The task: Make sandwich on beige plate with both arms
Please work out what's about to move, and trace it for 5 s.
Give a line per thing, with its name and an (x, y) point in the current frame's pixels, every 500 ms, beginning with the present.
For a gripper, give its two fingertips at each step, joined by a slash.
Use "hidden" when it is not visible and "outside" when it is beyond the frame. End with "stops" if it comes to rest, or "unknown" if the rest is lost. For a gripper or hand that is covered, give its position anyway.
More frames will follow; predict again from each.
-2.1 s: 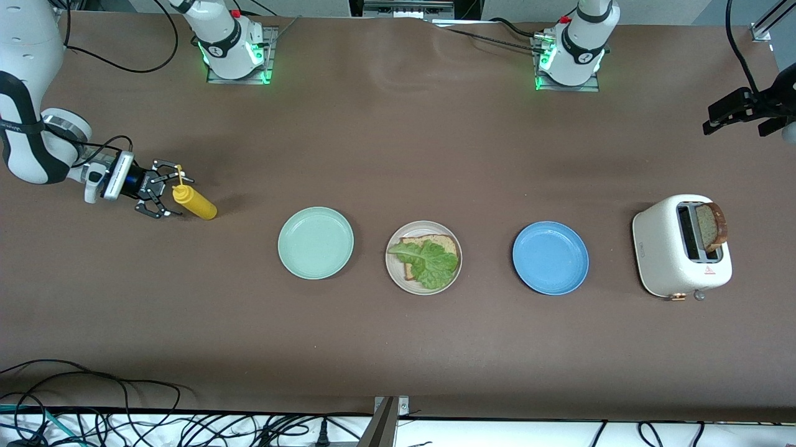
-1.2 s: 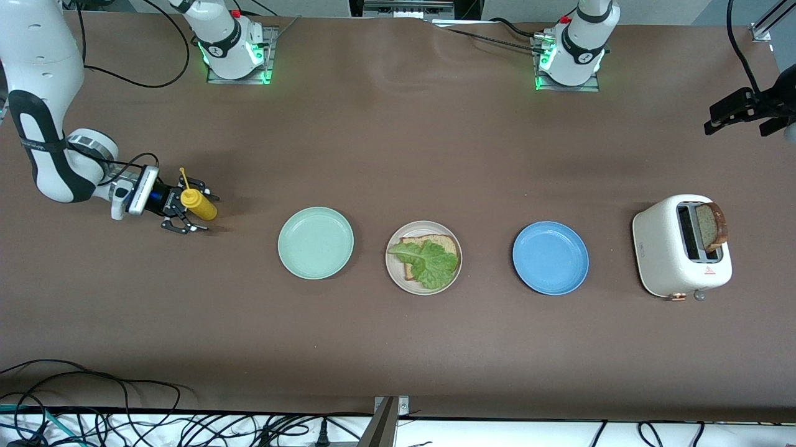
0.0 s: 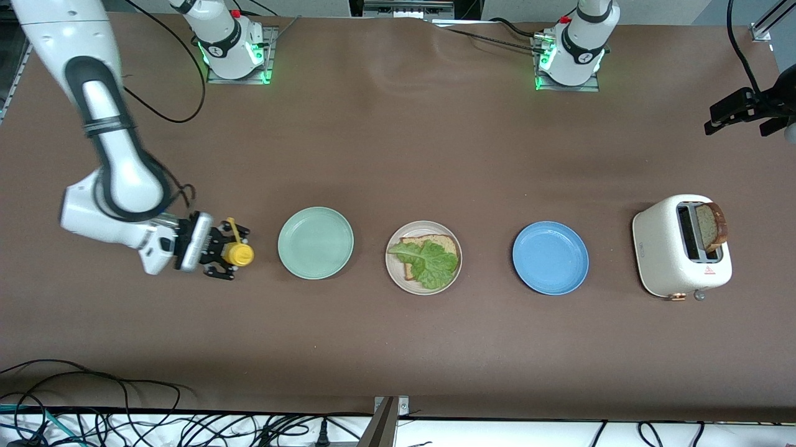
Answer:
yellow mustard bottle: (238, 252) (287, 248) (336, 244) (355, 242) (354, 242) (352, 242) (310, 246) (241, 253) (184, 247) (189, 218) (192, 194)
robot's left gripper: (708, 130)/(760, 131) (709, 130)/(761, 131) (716, 131)/(767, 131) (718, 132)/(769, 132) (711, 132)/(760, 133) (713, 132)/(761, 133) (733, 141)/(777, 138) (716, 186)/(758, 181) (706, 222)/(745, 217) (703, 223)/(739, 218) (707, 222)/(725, 219)
robot's right gripper: (252, 258)/(252, 257) (297, 259)/(298, 258) (340, 252)/(340, 251) (353, 245)/(354, 244) (348, 242)/(348, 241) (347, 246)/(347, 245) (319, 257)/(320, 256) (235, 260)/(236, 259) (198, 242)/(199, 240) (206, 226)/(206, 225) (217, 200)/(218, 198)

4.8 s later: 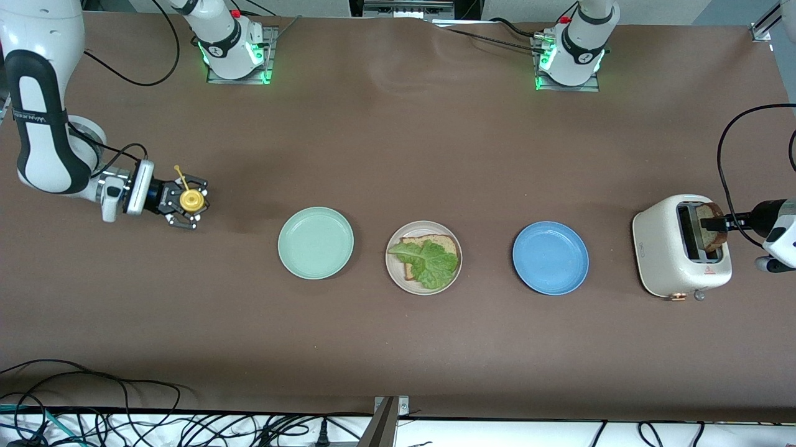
yellow mustard bottle: (192, 200) (192, 185) (196, 184) stops
toasted bread slice: (709, 227) (711, 227) (726, 225) (739, 212) (704, 219) (631, 228) (530, 234) (455, 230) (422, 234) (425, 243) (427, 253)
robot's left gripper: (703, 223)/(733, 219) (714, 221)/(720, 220) (746, 212)/(750, 211) (757, 197)/(761, 196) (724, 203)/(728, 203) (649, 213)/(652, 213) (548, 224)/(550, 224) (458, 215)/(460, 215) (430, 228)/(432, 228) (424, 236)/(426, 236) (438, 247)/(440, 247)
robot's right gripper: (217, 209)/(217, 208) (217, 193)/(217, 192) (222, 193)/(222, 192) (224, 194)/(225, 191) (221, 200)/(226, 184) (212, 206)/(221, 176) (198, 198)/(207, 168) (158, 197)/(163, 165) (104, 200)/(109, 166) (66, 197)/(82, 167) (43, 176)/(86, 164)

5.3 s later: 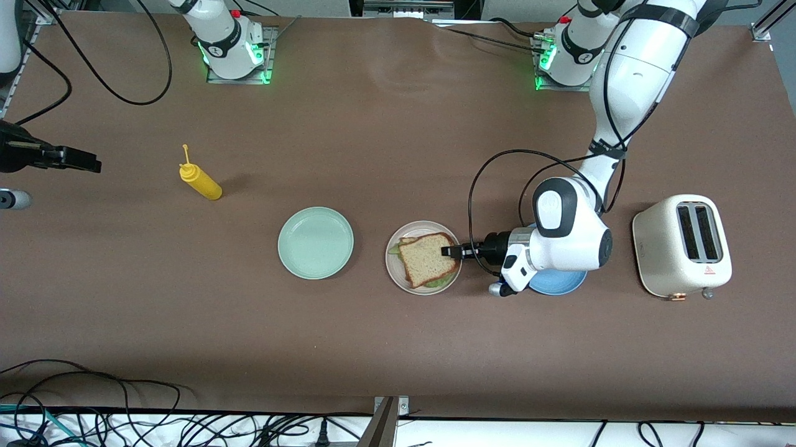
robot's left gripper: (441, 250)/(448, 249) (438, 252)/(458, 248) (439, 254)/(460, 250) (497, 263)/(522, 263) (610, 246)/(640, 247) (657, 178)/(702, 178) (692, 141)/(745, 134) (698, 143)/(749, 135) (689, 142)/(739, 135) (687, 139)/(736, 130) (687, 136)/(736, 126)
robot's right gripper: (49, 164)/(97, 168) (61, 162)/(106, 172) (67, 157)/(111, 167) (82, 162)/(126, 170) (73, 166)/(118, 170) (67, 166)/(113, 169) (66, 166)/(112, 170) (63, 166)/(109, 170) (62, 166)/(108, 170) (60, 159)/(106, 164) (61, 158)/(106, 162)

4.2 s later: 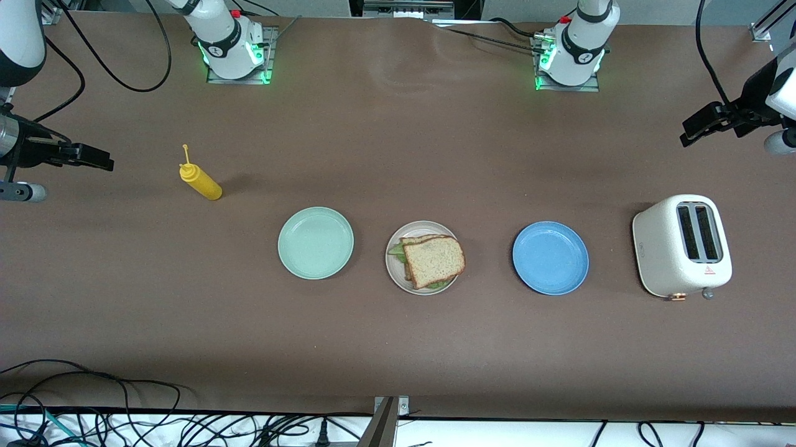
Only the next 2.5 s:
robot's left gripper: (684, 141)/(734, 132) (687, 139)/(737, 129) (686, 134)/(735, 124) (685, 133)/(734, 123) (678, 128)/(728, 119) (676, 127)/(723, 119)

